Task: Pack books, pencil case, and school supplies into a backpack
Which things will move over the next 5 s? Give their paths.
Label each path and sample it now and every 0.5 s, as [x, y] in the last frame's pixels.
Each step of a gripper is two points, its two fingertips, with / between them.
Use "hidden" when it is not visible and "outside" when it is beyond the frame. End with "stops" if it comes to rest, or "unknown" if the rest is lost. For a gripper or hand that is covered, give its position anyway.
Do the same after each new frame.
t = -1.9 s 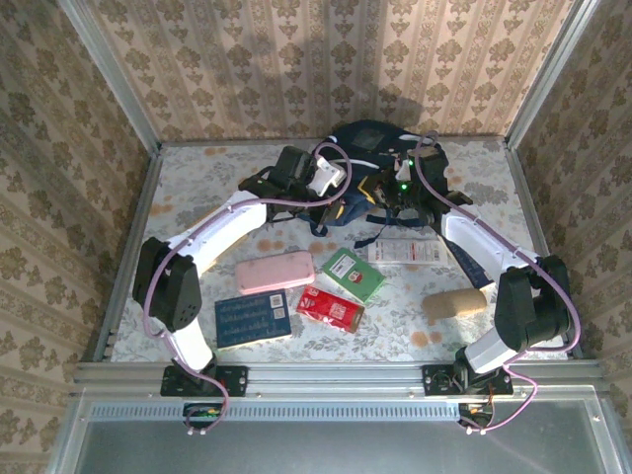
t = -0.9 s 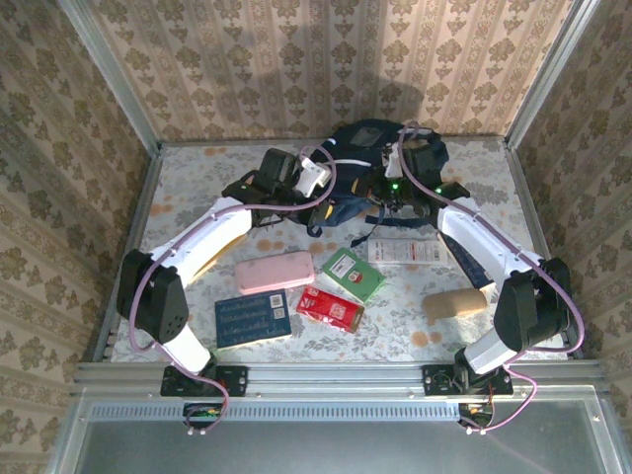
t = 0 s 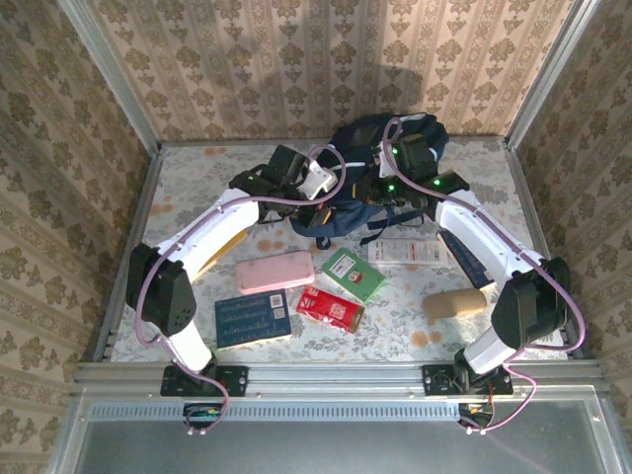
navy backpack: [370, 176] [368, 179] [355, 185] [331, 180] stops
left gripper: [329, 216]/[326, 219] [315, 220]/[312, 223] [294, 211]/[293, 215] [280, 215]/[279, 219] [305, 217]/[304, 221] [324, 218]/[323, 222] [332, 219]/[331, 223] [334, 220]/[333, 224] [333, 222]/[332, 226] [327, 223]/[326, 227] [310, 216]/[309, 220]
right gripper: [354, 190]/[355, 196] [357, 190]/[357, 195] [366, 182]/[366, 187] [345, 173]/[349, 178] [359, 177]/[370, 186] [363, 184]/[379, 202] [350, 194]/[366, 219] [338, 204]/[348, 228] [340, 216]/[346, 229] [342, 217]/[347, 228] [349, 213]/[353, 222]

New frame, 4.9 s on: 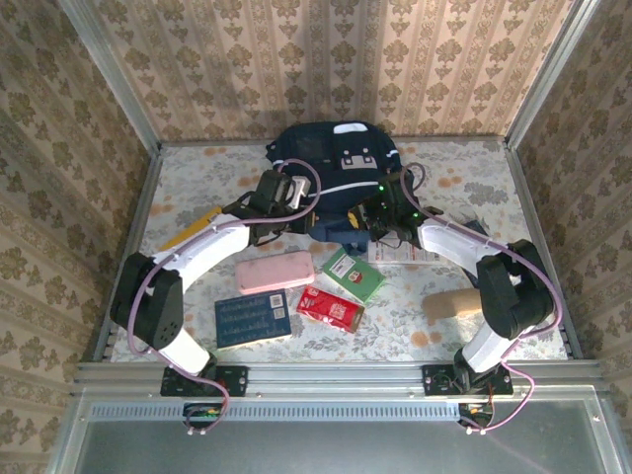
tan glasses case: [454, 303] [454, 303] [454, 303] [454, 303] [454, 303] [454, 303] [454, 303] [454, 303] [453, 297] [436, 280] [420, 263]
left gripper: [314, 218]/[313, 222] [293, 206]/[292, 210] [279, 189]/[279, 193] [270, 189]/[270, 198] [293, 207]/[292, 216] [310, 220]/[307, 227] [311, 223]/[308, 230] [311, 224]/[308, 231] [307, 222]/[305, 228] [324, 205]/[320, 212] [342, 188]/[335, 195]
right gripper: [349, 214]/[353, 223] [353, 207]/[357, 216] [351, 207]/[355, 215] [332, 211]/[336, 218] [353, 217]/[356, 224] [394, 242]/[405, 261] [436, 280]/[460, 318] [443, 285]/[452, 318] [443, 283]/[448, 313] [428, 267]/[435, 294] [412, 251]/[421, 275]

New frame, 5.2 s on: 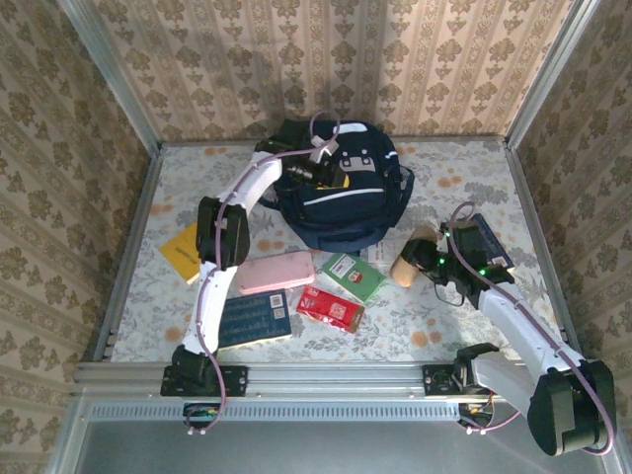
navy backpack: [339, 185] [339, 185] [337, 185] [326, 184] [311, 180] [319, 178] [321, 178] [311, 173] [300, 169] [309, 183] [309, 191]
tan glasses case: [413, 256] [410, 253] [407, 248] [405, 234] [364, 194] [353, 188] hidden hidden hidden hidden hidden
left gripper: [349, 182]/[341, 189] [358, 199]/[350, 204] [348, 194]/[345, 197] [329, 150]/[326, 154] [321, 123]/[320, 128] [334, 122]/[333, 127] [338, 120]/[336, 125] [316, 113]/[315, 118] [305, 106]/[304, 111] [326, 133]/[324, 137] [338, 172]/[335, 176]
right gripper: [406, 245]/[416, 268] [403, 242]/[413, 265] [400, 237]/[410, 260] [396, 224]/[408, 246] [357, 184]/[374, 210] [344, 178]/[360, 203] [319, 167]/[333, 192] [317, 162]/[329, 189] [329, 165]/[330, 184] [341, 219]/[342, 234] [346, 268]/[350, 282]

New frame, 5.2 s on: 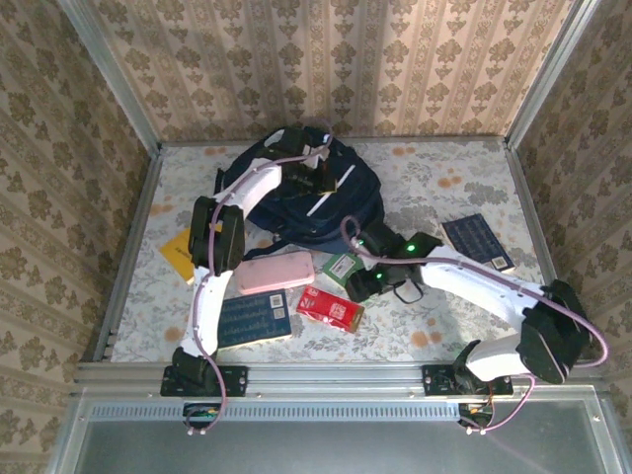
red stationery packet: [330, 309] [330, 309] [330, 309] [330, 306] [333, 296] [340, 280] [346, 264] [345, 239] [340, 208] [330, 184] hidden
left gripper: [337, 186]/[334, 190] [335, 188]/[332, 192] [335, 190]/[332, 194] [335, 191]/[332, 195] [335, 191]/[333, 195] [337, 192]/[334, 196] [339, 193]/[336, 197] [333, 175]/[330, 179] [321, 145]/[319, 149] [318, 127]/[316, 131] [320, 126]/[318, 130]
right gripper: [347, 282]/[354, 297] [315, 302]/[314, 318] [310, 313]/[308, 328] [312, 314]/[309, 328] [319, 304]/[317, 315] [336, 292]/[336, 302] [353, 280]/[355, 288] [355, 257]/[358, 263] [347, 225]/[350, 231] [335, 199]/[338, 204] [317, 193]/[321, 201]

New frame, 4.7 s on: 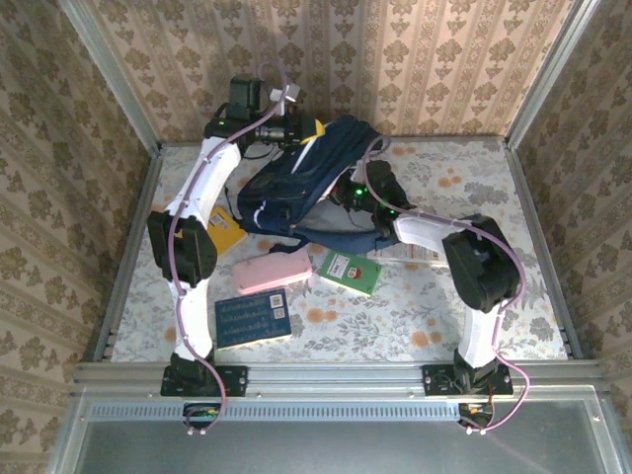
left gripper: [325, 129]/[323, 133] [317, 124]/[315, 128] [314, 125]/[312, 129] [315, 135]/[313, 139] [344, 171]/[338, 176] [348, 213]/[331, 222] [353, 252]/[341, 258] [347, 260]/[336, 263] stops
right gripper: [327, 194]/[330, 199] [311, 193]/[315, 203] [327, 194]/[336, 202] [353, 216]/[372, 202] [360, 242]/[377, 235] [374, 263]/[383, 272] [374, 265]/[384, 279] [370, 273]/[386, 289] [367, 273]/[384, 290] [360, 264]/[376, 285] [366, 265]/[372, 273]

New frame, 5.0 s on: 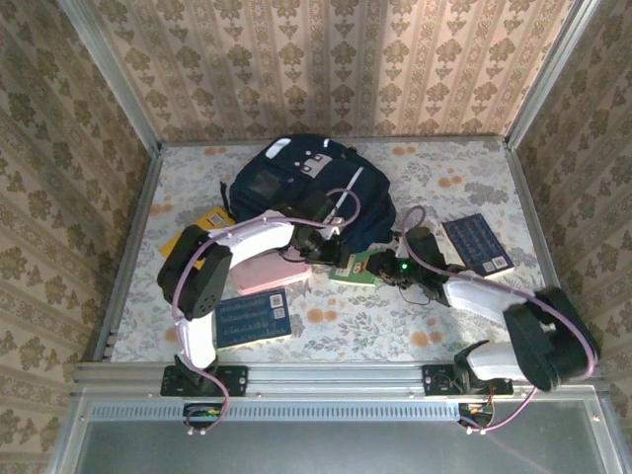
green notebook: [357, 267] [366, 257] [358, 239] [354, 225] [355, 225] [355, 228] [349, 233] [355, 265] [353, 270] [354, 271] [401, 246]
left gripper: [349, 261]/[338, 264] [350, 235]/[332, 245] [355, 221]/[337, 233] [353, 210]/[337, 222] [350, 213]/[342, 219] [350, 216]/[343, 220] [345, 219]/[340, 223] [354, 253]/[350, 256] [352, 259]/[347, 262] [354, 259]/[339, 243] [327, 194]/[320, 201]
right gripper: [366, 265]/[372, 273] [374, 257]/[377, 261] [368, 239]/[371, 243] [365, 226]/[368, 230] [367, 227]/[371, 231] [362, 226]/[368, 233] [370, 229]/[381, 237] [376, 231]/[395, 221] [352, 260]/[366, 248] [355, 268]/[359, 271] [393, 252]/[397, 256]

